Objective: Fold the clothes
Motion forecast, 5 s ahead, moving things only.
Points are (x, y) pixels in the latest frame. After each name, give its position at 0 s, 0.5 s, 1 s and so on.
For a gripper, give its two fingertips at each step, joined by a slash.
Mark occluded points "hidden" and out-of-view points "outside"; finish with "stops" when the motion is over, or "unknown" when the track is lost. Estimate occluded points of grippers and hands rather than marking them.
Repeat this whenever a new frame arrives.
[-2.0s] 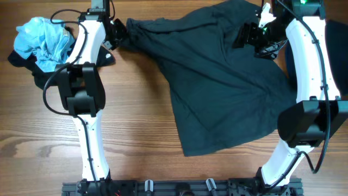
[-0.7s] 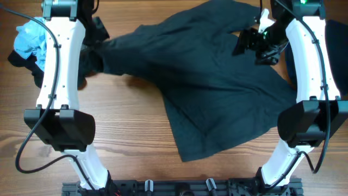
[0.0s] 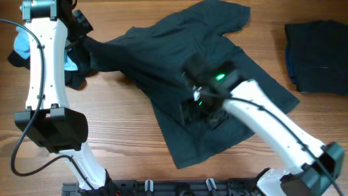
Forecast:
dark green t-shirt: (202, 80) (202, 80) (201, 80) (195, 77) (191, 76) (191, 76) (190, 76) (190, 76) (190, 75) (196, 66) (198, 64)
robot's left gripper: (80, 37)/(80, 37) (80, 33)/(80, 33) (81, 42)/(81, 42) (81, 58)/(81, 58) (88, 84)/(89, 84) (101, 115)/(101, 115) (100, 103)/(107, 100) (85, 74)/(105, 63) (84, 71)/(105, 61) (81, 56)/(102, 46) (84, 66)/(104, 56)
robot's right gripper: (185, 124)/(209, 121) (182, 154)/(182, 154) (193, 159)/(193, 160) (214, 145)/(214, 145) (237, 135)/(237, 135) (263, 116)/(263, 116) (278, 78)/(282, 81) (258, 84)/(264, 88) (257, 77)/(257, 78) (257, 36)/(258, 36) (250, 32)/(272, 40)

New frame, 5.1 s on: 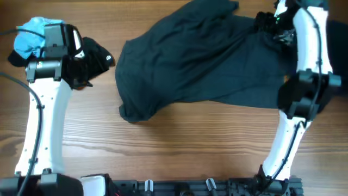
dark green t-shirt: (198, 64) (198, 64) (198, 64) (198, 64) (196, 65) (189, 69) (182, 72) (180, 76) (179, 78) stops
robot's left gripper: (88, 72)/(105, 63) (132, 86)/(132, 86) (135, 89)/(135, 89) (127, 88)/(127, 87) (128, 87)/(128, 87) (126, 90)/(126, 90) (89, 105)/(89, 105) (88, 107)/(88, 107) (91, 117)/(91, 117) (81, 106)/(94, 97) (76, 110)/(93, 98)
robot's right gripper: (250, 32)/(273, 42) (250, 57)/(250, 57) (251, 73)/(252, 73) (244, 95)/(244, 95) (251, 95)/(251, 95) (252, 96)/(253, 96) (249, 100)/(249, 100) (236, 131)/(236, 131) (243, 111)/(244, 111) (229, 108)/(245, 115) (222, 152)/(240, 160)

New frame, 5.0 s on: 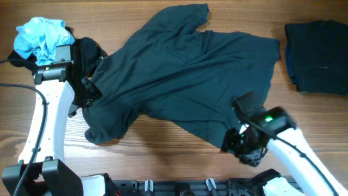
dark green t-shirt: (179, 78) (179, 78) (179, 78) (179, 78) (179, 78) (180, 78) (187, 78) (192, 76) (196, 73) (200, 70) (201, 71)
robot's left gripper: (76, 110)/(93, 98) (78, 107)/(94, 96) (82, 118)/(97, 108) (93, 117)/(94, 116) (103, 128)/(110, 122) (103, 132)/(111, 124) (103, 113)/(103, 113) (95, 90)/(95, 90) (108, 51)/(108, 51) (114, 44)/(114, 44) (124, 48)/(126, 47)
robot's right gripper: (222, 152)/(240, 160) (224, 146)/(237, 157) (221, 139)/(229, 146) (221, 139)/(221, 139) (220, 138)/(221, 139) (220, 138)/(221, 139) (225, 148)/(225, 148) (243, 155)/(243, 155) (240, 138)/(240, 138) (246, 125)/(246, 125) (250, 123)/(250, 123)

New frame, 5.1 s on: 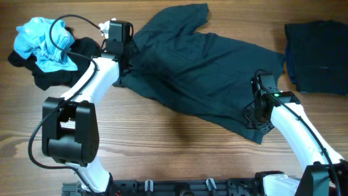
dark green t-shirt: (201, 71) (201, 71) (201, 71) (201, 71) (205, 71) (210, 70) (210, 70) (210, 70) (210, 70) (210, 70) (206, 69)
robot's left gripper: (124, 47)/(126, 46) (118, 58)/(123, 57) (115, 66)/(120, 64) (108, 67)/(127, 62) (106, 68)/(128, 62) (103, 69)/(128, 62) (86, 58)/(113, 47) (151, 40)/(151, 40) (164, 42)/(165, 42) (159, 50)/(161, 50) (147, 50)/(148, 50)
robot's right gripper: (253, 121)/(255, 122) (250, 93)/(272, 111) (237, 120)/(237, 120) (236, 126)/(236, 126) (261, 107)/(261, 107) (284, 95)/(296, 108) (287, 66)/(306, 84) (266, 68)/(278, 75) (265, 71)/(277, 78) stops

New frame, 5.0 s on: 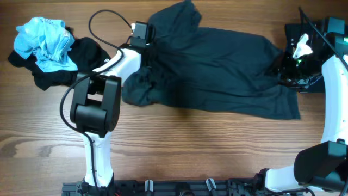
dark green t-shirt: (206, 69) (191, 65) (186, 65) (186, 65) (186, 65) (186, 65) (186, 65) (186, 65) (186, 65) (187, 68) (187, 71)
robot's left gripper: (147, 50)/(148, 50) (128, 50)/(129, 50) (109, 54)/(130, 51) (123, 77)/(123, 77) (131, 78)/(131, 78) (138, 81)/(138, 81) (138, 81)/(138, 81) (133, 75)/(133, 75) (131, 85)/(131, 85) (131, 88)/(131, 88) (132, 100)/(132, 100)
robot's right gripper: (265, 73)/(278, 81) (266, 68)/(279, 77) (267, 77)/(279, 85) (248, 97)/(252, 98) (230, 94)/(230, 94) (215, 95)/(215, 95) (223, 79)/(224, 79) (235, 79)/(235, 79) (238, 92)/(238, 92) (238, 101)/(238, 101) (236, 110)/(236, 110)

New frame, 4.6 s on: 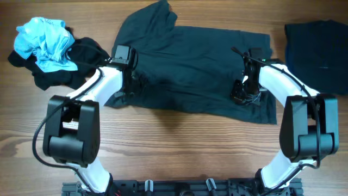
dark green t-shirt: (187, 69) (187, 71) (187, 71) (186, 72) (187, 75) (186, 78) stops
robot's left gripper: (131, 91)/(131, 91) (132, 100)/(132, 100) (132, 101)/(132, 101) (133, 99)/(133, 99) (130, 98)/(130, 98) (111, 95)/(122, 89) (109, 45)/(125, 39) (115, 9)/(130, 4) (126, 17)/(138, 15) (147, 21)/(159, 21) (152, 24)/(155, 24)
robot's right gripper: (238, 104)/(238, 104) (236, 110)/(236, 110) (235, 110)/(235, 110) (231, 110)/(231, 110) (246, 110)/(246, 110) (255, 76)/(271, 84) (248, 58)/(266, 66) (235, 34)/(253, 37) (233, 34)/(250, 36) (233, 40)/(251, 42) (233, 45)/(251, 46)

